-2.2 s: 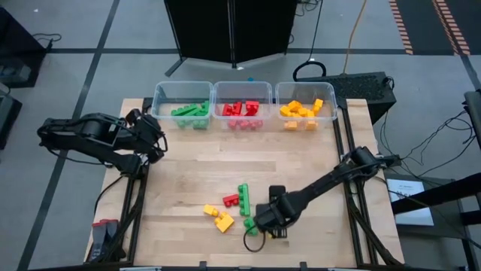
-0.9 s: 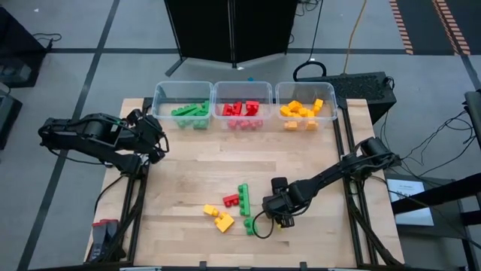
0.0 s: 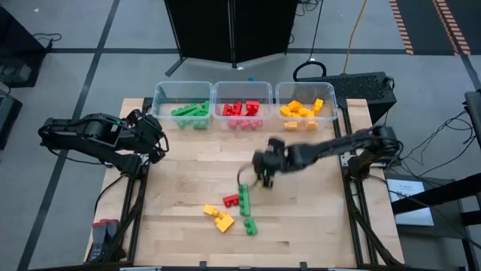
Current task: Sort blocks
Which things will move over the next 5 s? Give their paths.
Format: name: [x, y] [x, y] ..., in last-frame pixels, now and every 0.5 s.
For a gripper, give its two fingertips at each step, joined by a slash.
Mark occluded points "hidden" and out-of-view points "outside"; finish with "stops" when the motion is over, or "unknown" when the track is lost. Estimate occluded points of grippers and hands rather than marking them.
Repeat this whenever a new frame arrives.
robot's right gripper: [260, 166]/[261, 160] [295, 100]/[300, 97] [301, 106]/[306, 104] [297, 105]/[309, 100] [252, 109]/[257, 96] [219, 186]/[217, 172] [227, 207]/[222, 194] [232, 200]/[231, 193] [221, 176]/[220, 168] [226, 102]/[228, 96] [239, 103]/[242, 97]

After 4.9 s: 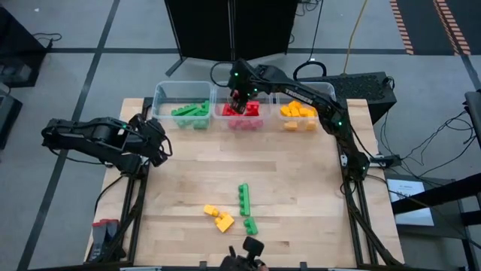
long green block: [244, 199] [244, 199] [244, 199] [244, 199] [244, 199] [244, 199] [244, 201] [246, 203] hidden [201, 148] [187, 102]
robot's right gripper: [236, 99]/[239, 93] [239, 106]/[246, 97] [238, 107]/[244, 95] [236, 174]/[228, 158] [239, 198]/[226, 188] [247, 198]/[233, 191] [247, 197]/[234, 189] [251, 198]/[239, 192] [245, 194]/[240, 190] [212, 152]/[210, 145] [189, 106]/[191, 99]

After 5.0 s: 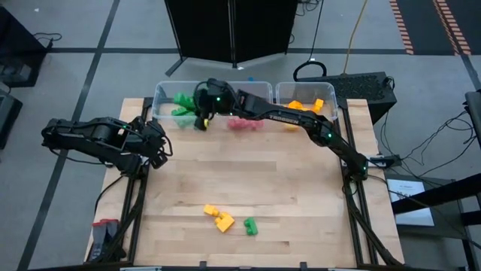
robot's right gripper: [189, 106]/[191, 99] [186, 97]/[191, 92] [192, 100]/[198, 92] [192, 93]/[198, 81] [210, 179]/[207, 165] [202, 215]/[200, 202] [201, 211]/[203, 197] [208, 211]/[210, 200] [208, 198]/[209, 193] [235, 124]/[237, 118] [287, 80]/[291, 76]

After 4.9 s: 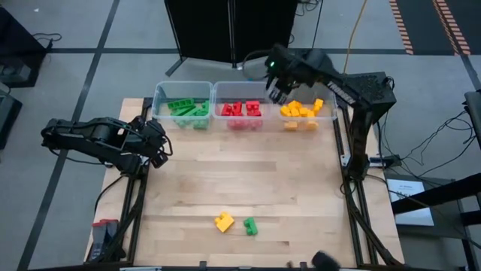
robot's right gripper: [282, 84]/[285, 79] [294, 88]/[298, 84] [294, 109]/[297, 106] [288, 102]/[298, 94] [265, 114]/[267, 106] [243, 199]/[241, 183] [249, 232]/[243, 218] [253, 234]/[245, 223] [254, 228]/[247, 216] [262, 224]/[253, 213] [263, 223]/[253, 213]

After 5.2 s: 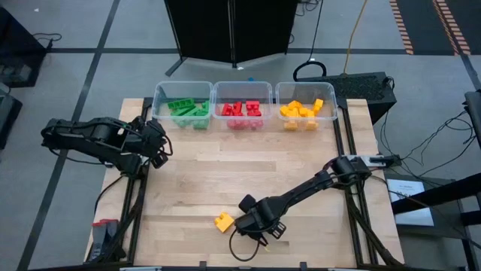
short green block: hidden hidden hidden hidden [199, 102] [189, 90] [192, 100] [192, 101] hidden hidden hidden
robot's right gripper: [264, 222]/[254, 213] [265, 222]/[259, 214] [264, 217]/[259, 210] [229, 176]/[227, 167] [194, 102]/[198, 94] [184, 88]/[189, 81] [188, 97]/[193, 92] [188, 98]/[194, 92] [188, 104]/[193, 97] [187, 106]/[194, 96] [207, 102]/[211, 88]

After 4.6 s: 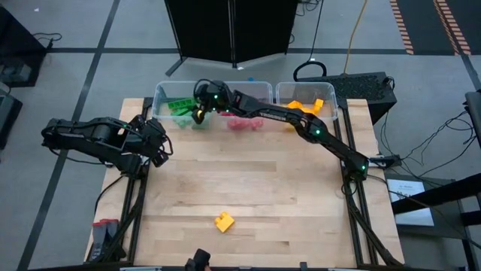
robot's right gripper: [187, 105]/[194, 95] [213, 120]/[215, 105] [220, 206]/[212, 191] [224, 225]/[215, 212] [228, 227]/[219, 215] [228, 226]/[217, 213] [228, 229]/[218, 216] [228, 227]/[221, 217] [224, 222]/[218, 211] [213, 189]/[208, 176] [211, 154]/[208, 139]

